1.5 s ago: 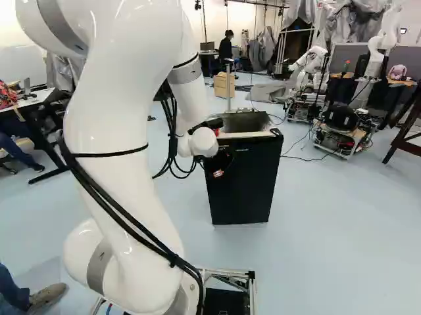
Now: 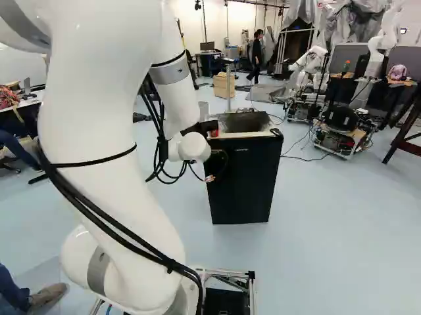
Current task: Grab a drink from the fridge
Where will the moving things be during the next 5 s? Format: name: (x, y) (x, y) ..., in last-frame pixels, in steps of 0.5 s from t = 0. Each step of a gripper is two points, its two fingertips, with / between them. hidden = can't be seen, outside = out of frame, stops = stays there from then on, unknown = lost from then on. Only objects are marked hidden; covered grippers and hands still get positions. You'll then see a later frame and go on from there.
black robot gripper: (197, 146)/(222, 150) (195, 142)/(220, 146) (194, 138)/(219, 142) (192, 135)/(218, 137) (196, 131)/(220, 133) (200, 127)/(223, 130) (204, 127)/(228, 129) (204, 125)/(226, 127) (206, 124)/(223, 126) (205, 124)/(216, 125) (204, 120)/(216, 121)

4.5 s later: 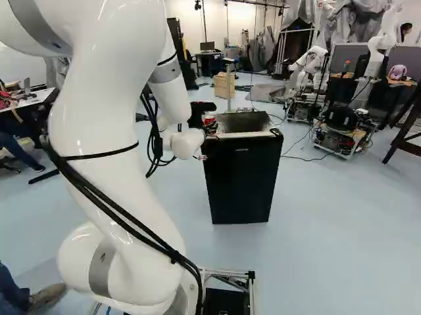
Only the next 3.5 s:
red soda can: (210, 125) (209, 121) (209, 116) (207, 119) (203, 126) (199, 137) (195, 148) (194, 153)
black robot gripper: (205, 124)/(216, 125) (204, 120)/(216, 121) (203, 116)/(216, 117) (201, 117)/(214, 119) (198, 124)/(212, 125) (194, 135)/(207, 137) (190, 145)/(204, 147) (189, 150)/(203, 152)

